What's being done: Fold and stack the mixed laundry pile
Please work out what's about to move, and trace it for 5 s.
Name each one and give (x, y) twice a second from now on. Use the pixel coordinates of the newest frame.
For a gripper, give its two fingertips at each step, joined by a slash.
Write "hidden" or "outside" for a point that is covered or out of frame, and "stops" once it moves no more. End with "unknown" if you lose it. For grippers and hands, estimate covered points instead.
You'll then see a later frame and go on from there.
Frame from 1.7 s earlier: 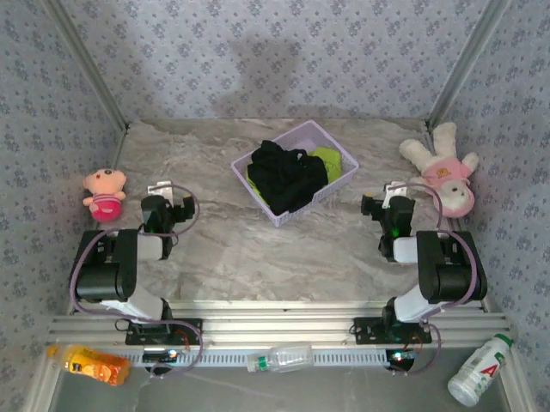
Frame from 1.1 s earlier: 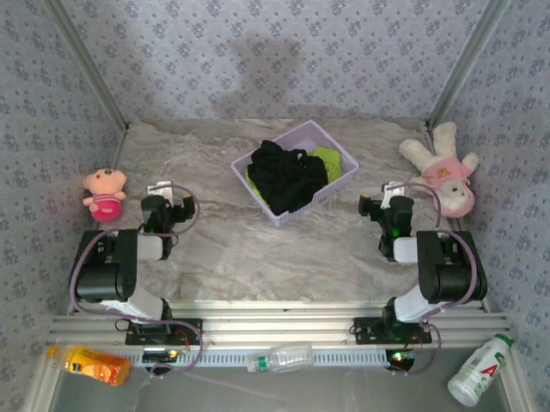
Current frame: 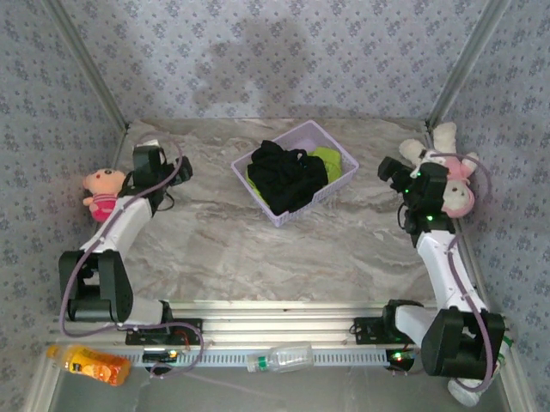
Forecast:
black t-shirt: (285, 177) (285, 177) (280, 166) (267, 141) (260, 129) (259, 129) (276, 129) (324, 131) (373, 133) (398, 170) (385, 182)
lilac plastic basket: (295, 173) (295, 173) (292, 163) (284, 142) (276, 134) (273, 134) (272, 135) (272, 135) (272, 135) (269, 136) (207, 146)
lime green garment: (297, 173) (297, 173) (294, 163) (285, 142) (275, 134) (271, 134) (270, 134) (269, 134) (268, 134) (264, 134) (202, 145)
robot's left gripper: (154, 174)/(183, 164) (198, 207)/(223, 192) (189, 209)/(214, 192) (181, 209)/(206, 191) (176, 215)/(202, 197) (182, 208)/(208, 190) (185, 205)/(210, 189) (199, 163)/(221, 149) (216, 148)/(232, 139) (214, 152)/(222, 148) (162, 177)/(166, 174)
robot's right gripper: (389, 161)/(417, 174) (344, 186)/(367, 199) (282, 212)/(305, 213) (265, 163)/(287, 166) (264, 145)/(284, 151) (268, 113)/(289, 121) (265, 132)/(266, 132) (293, 78)/(295, 78) (391, 84)/(392, 84) (398, 111)/(400, 112) (388, 121)/(389, 122)

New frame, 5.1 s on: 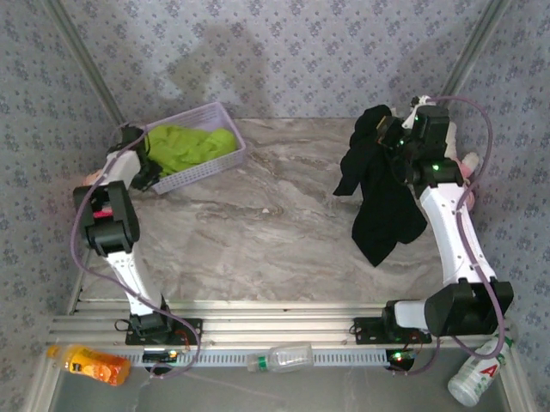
black t-shirt: (382, 184) (368, 195) (354, 206) (351, 208) (346, 198) (338, 182) (330, 166) (314, 158) (312, 160) (313, 172) (311, 210)
lilac plastic basket: (192, 148) (180, 155) (169, 161) stops
lime green garment: (187, 148) (176, 155) (166, 163) stops
robot's left gripper: (149, 185)/(153, 181) (139, 209)/(146, 197) (190, 180)/(209, 168) (275, 205)/(295, 204) (297, 199)/(307, 199) (284, 197)/(285, 197) (253, 121)/(254, 121) (245, 131)/(246, 130) (235, 71)/(236, 70) (242, 198)/(251, 197) (236, 193)/(261, 186)
robot's right gripper: (385, 122)/(386, 123) (348, 132)/(349, 132) (322, 156)/(340, 165) (368, 200)/(388, 213) (371, 245)/(388, 258) (380, 230)/(380, 230) (410, 124)/(410, 124) (405, 127)/(405, 127) (419, 55)/(419, 55) (400, 182)/(401, 183) (376, 188)/(389, 200)

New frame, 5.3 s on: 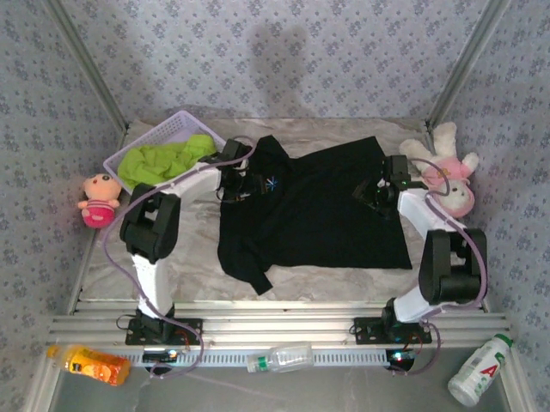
black t-shirt: (311, 210) (310, 212) (308, 212) (312, 208) (325, 192) (327, 185) (327, 185) (324, 184) stops
robot's left gripper: (245, 197)/(262, 191) (222, 198)/(233, 196) (218, 192)/(238, 189) (239, 213)/(259, 209) (261, 176)/(281, 173) (238, 177)/(265, 175) (233, 227)/(251, 222) (243, 215)/(243, 215) (206, 210)/(221, 208) (249, 227)/(265, 231) (278, 249)/(289, 256)
robot's right gripper: (359, 195)/(370, 204) (377, 208)/(386, 217) (376, 204)/(386, 213) (342, 196)/(353, 203) (370, 172)/(379, 181) (368, 162)/(380, 173) (365, 208)/(378, 218) (374, 214)/(384, 223) (378, 210)/(387, 218) (377, 196)/(387, 206) (373, 207)/(384, 216)

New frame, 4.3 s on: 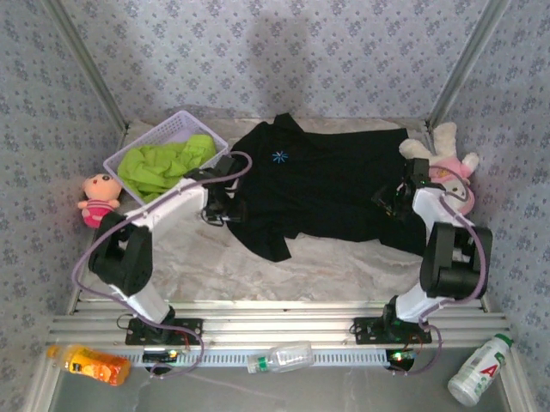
black t-shirt: (322, 186) (322, 187) (321, 187) (318, 190) (315, 192) (314, 191) (310, 189) (309, 189) (309, 189) (304, 189) (303, 191)
robot's left gripper: (223, 217)/(240, 217) (275, 242)/(286, 247) (281, 253)/(285, 256) (251, 266)/(253, 268) (247, 234)/(265, 243) (243, 197)/(262, 197) (236, 189)/(254, 188) (231, 184)/(250, 184) (233, 226)/(254, 223) (217, 226)/(237, 223) (215, 224)/(236, 221)
robot's right gripper: (377, 201)/(387, 211) (374, 205)/(385, 214) (374, 210)/(384, 220) (378, 208)/(388, 217) (379, 199)/(389, 208) (370, 203)/(383, 213) (397, 213)/(412, 225) (392, 217)/(406, 228) (393, 225)/(409, 238) (395, 240)/(407, 253) (391, 250)/(402, 262)

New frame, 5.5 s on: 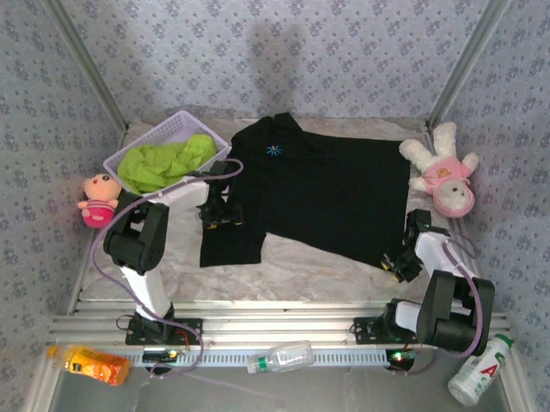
black t-shirt: (303, 191) (304, 191) (305, 192) (305, 192) (305, 192) (311, 189) (314, 181) (315, 176) (315, 176) (315, 176) (312, 193)
robot's left gripper: (217, 226)/(237, 223) (208, 232)/(230, 229) (195, 264)/(215, 259) (204, 273)/(213, 270) (209, 268)/(209, 268) (217, 203)/(218, 203) (244, 157)/(244, 157) (237, 140)/(263, 136) (257, 164)/(269, 163) (250, 190)/(260, 189) (242, 227)/(252, 226)
robot's right gripper: (387, 268)/(393, 275) (391, 270)/(392, 270) (387, 257)/(387, 257) (384, 254)/(384, 255) (382, 262)/(383, 262) (387, 249)/(388, 250) (399, 231)/(399, 232) (411, 187)/(418, 201) (379, 193)/(388, 204) (364, 206)/(373, 215) (367, 225)/(379, 232)

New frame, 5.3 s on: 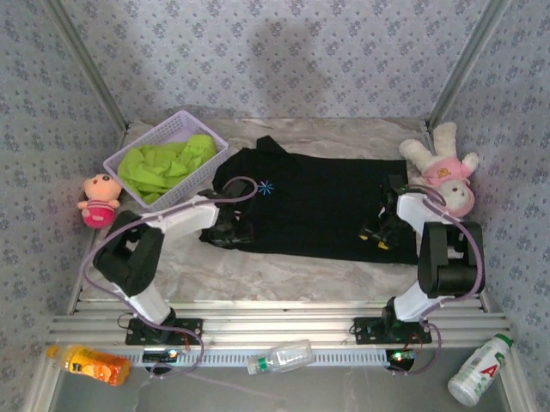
robot's left gripper: (228, 242)/(247, 239) (198, 225)/(221, 219) (211, 234)/(221, 231) (202, 229)/(203, 229) (186, 234)/(204, 232) (225, 225)/(235, 221) (235, 230)/(241, 228) (241, 213)/(241, 213) (254, 184)/(270, 181) (244, 207)/(244, 207) (268, 181)/(276, 180)

